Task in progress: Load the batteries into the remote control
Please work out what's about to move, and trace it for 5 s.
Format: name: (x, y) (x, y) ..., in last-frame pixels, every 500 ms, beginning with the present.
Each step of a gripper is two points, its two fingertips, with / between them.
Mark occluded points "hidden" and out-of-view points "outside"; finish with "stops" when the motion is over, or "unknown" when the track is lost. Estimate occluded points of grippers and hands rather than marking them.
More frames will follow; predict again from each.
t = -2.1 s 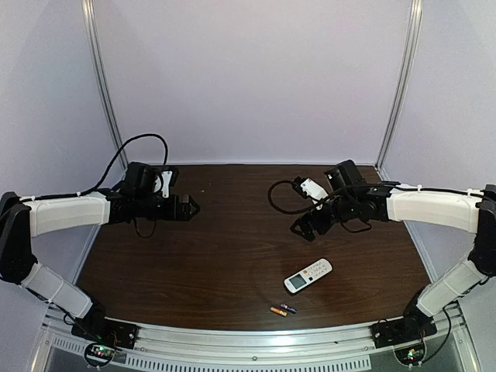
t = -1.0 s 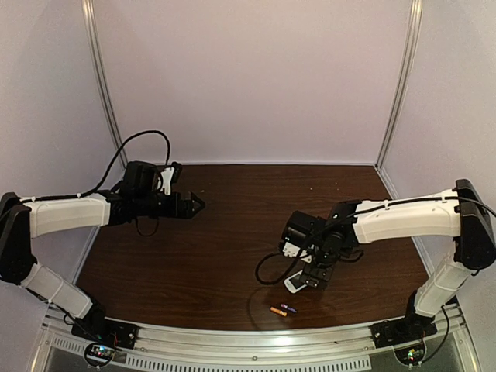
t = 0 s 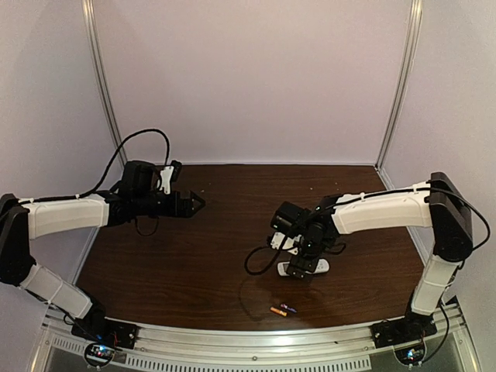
white remote control: (303, 267) (304, 264) (303, 262) (294, 238) (276, 186) (264, 161) (259, 160) (255, 157) (249, 154) (240, 157) (249, 179)
robot's left gripper: (184, 203)/(205, 204) (184, 203)/(205, 204) (184, 204)/(205, 205) (179, 194)/(200, 196) (185, 178)/(203, 187) (224, 178)/(245, 192) (237, 173)/(255, 185) (242, 176)/(257, 185) (241, 174)/(247, 178) (225, 171)/(231, 176) (236, 186)/(240, 191)
robot's right gripper: (298, 275)/(310, 246) (297, 271)/(307, 248) (292, 269)/(299, 254) (283, 246)/(290, 235) (262, 154)/(273, 152) (257, 146)/(267, 149) (255, 143)/(264, 148) (252, 147)/(261, 152) (251, 149)/(265, 157) (271, 134)/(291, 149) (261, 157)/(274, 170)

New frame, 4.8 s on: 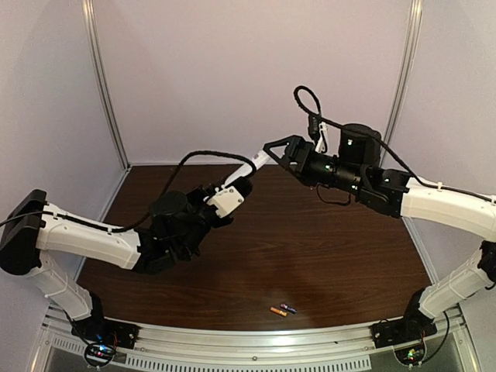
white remote control: (243, 172) (257, 189) (262, 188) (263, 188) (267, 186) (297, 172) (297, 190) (285, 229) (275, 244) (269, 255) (268, 258)
white battery cover: (234, 178) (246, 194) (251, 192) (253, 191) (256, 191) (286, 176) (288, 199) (278, 240) (269, 255) (264, 267) (263, 269)
robot's left gripper: (227, 178)/(232, 183) (240, 189)/(242, 194) (241, 184)/(243, 189) (241, 185)/(243, 190) (246, 187)/(249, 202) (231, 174)/(251, 205) (226, 182)/(244, 224) (236, 217)/(241, 256) (250, 248)/(247, 270) (256, 256)/(252, 275) (258, 259)/(254, 279)
robot's right gripper: (265, 147)/(281, 161) (269, 171)/(278, 183) (273, 173)/(277, 182) (270, 175)/(272, 182) (277, 173)/(278, 178) (304, 160)/(305, 164) (302, 176)/(303, 179) (285, 219)/(287, 222) (272, 239)/(274, 241) (268, 242)/(270, 245) (265, 245)/(268, 248)

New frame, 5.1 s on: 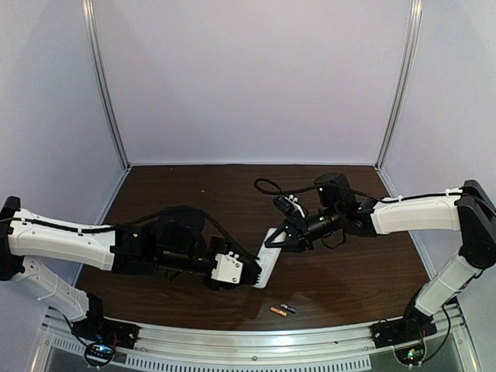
white remote control: (268, 258) (268, 259) (267, 258) (264, 256) (269, 246) (285, 238) (302, 238) (309, 236) (312, 238) (317, 236) (322, 236)
white battery cover: (263, 270) (263, 270) (261, 269) (255, 262) (171, 301) stops
robot's left gripper: (258, 259)/(254, 279) (260, 261)/(255, 281) (259, 259)/(255, 278) (254, 248)/(252, 267) (245, 236)/(245, 260) (236, 241)/(240, 267) (265, 286)/(262, 302) (272, 296)/(268, 309) (276, 299)/(272, 310) (286, 296)/(282, 308) (284, 304)/(280, 312)
robot's right gripper: (265, 245)/(267, 248) (264, 246)/(266, 249) (263, 246)/(265, 249) (262, 243)/(264, 246) (269, 232)/(271, 235) (288, 225)/(290, 228) (305, 227)/(308, 230) (311, 225)/(313, 227) (313, 228)/(315, 229) (319, 225)/(322, 227) (324, 226)/(326, 228)

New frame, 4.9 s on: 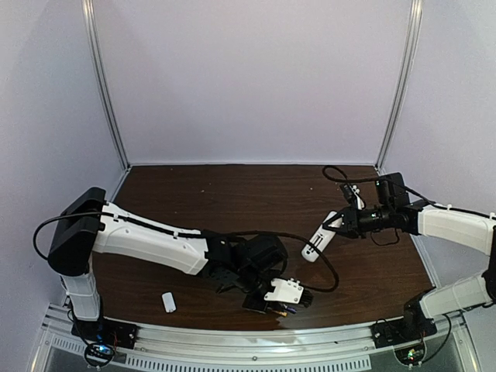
white remote control: (322, 236) (322, 236) (322, 236) (321, 236) (310, 242) (293, 244) (289, 248) stops
orange battery: (278, 312) (278, 312) (278, 312) (274, 317) (275, 271) (272, 255) (274, 256) (276, 256) stops
robot's left gripper: (285, 303)/(282, 311) (280, 307)/(277, 314) (278, 309)/(275, 316) (275, 314)/(274, 316) (271, 272)/(271, 274) (270, 257)/(271, 259) (269, 258)/(270, 259) (271, 259)/(272, 260) (273, 257)/(274, 258) stops
robot's right gripper: (324, 226)/(326, 228) (324, 225)/(326, 228) (324, 225)/(326, 227) (324, 226)/(326, 228) (313, 231)/(315, 234) (295, 234)/(297, 237) (291, 237)/(293, 241) (290, 241)/(293, 244) stops

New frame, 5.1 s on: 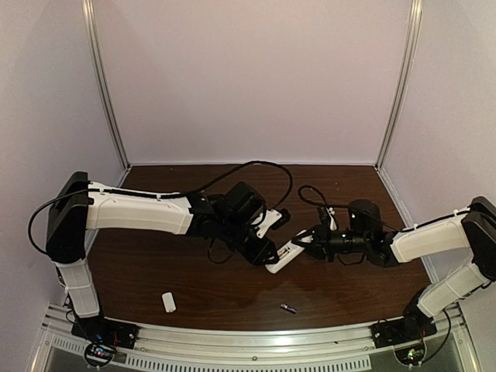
white remote control: (289, 251) (288, 257) (286, 263) (284, 269) (282, 274) (281, 277) (279, 277) stops
orange battery: (279, 255) (276, 263) (275, 269) (275, 277) (274, 283) hidden hidden hidden hidden hidden (271, 287)
robot's left gripper: (272, 256)/(277, 260) (267, 236)/(280, 252) (252, 244)/(252, 269) (267, 284)/(262, 299) (270, 285)/(266, 297) (273, 289)/(269, 298) (272, 290)/(270, 297) (274, 292)/(272, 295) (275, 293)/(274, 295) (275, 291)/(274, 293) (278, 288)/(275, 294)
robot's right gripper: (292, 241)/(294, 245) (292, 246)/(293, 249) (288, 250)/(290, 253) (283, 256)/(285, 259) (281, 262)/(283, 265) (280, 265)/(281, 268) (278, 265)/(280, 268) (277, 265)/(279, 268) (274, 264)/(276, 267) stops

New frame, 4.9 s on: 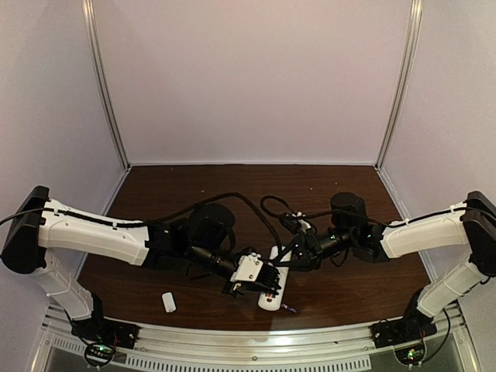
white remote control: (275, 278) (277, 274) (279, 266) (279, 260) (293, 246) (317, 242) (327, 239) stops
orange battery: (270, 288) (272, 284) (273, 275) (273, 268) (286, 253) (309, 248) (319, 244) stops
robot's left gripper: (278, 288)/(276, 292) (269, 265)/(264, 285) (258, 240)/(265, 263) (266, 261)/(272, 273) (264, 249)/(275, 268) (280, 277)/(281, 297) (289, 295)/(287, 305) (293, 305)/(290, 315) (294, 307)/(291, 314) (289, 310)/(289, 313) (246, 290)/(246, 292)
robot's right gripper: (272, 264)/(273, 267) (275, 260)/(276, 263) (278, 252)/(279, 254) (278, 248)/(279, 249) (288, 234)/(290, 236) (318, 230)/(321, 233) (329, 227)/(331, 230) stops

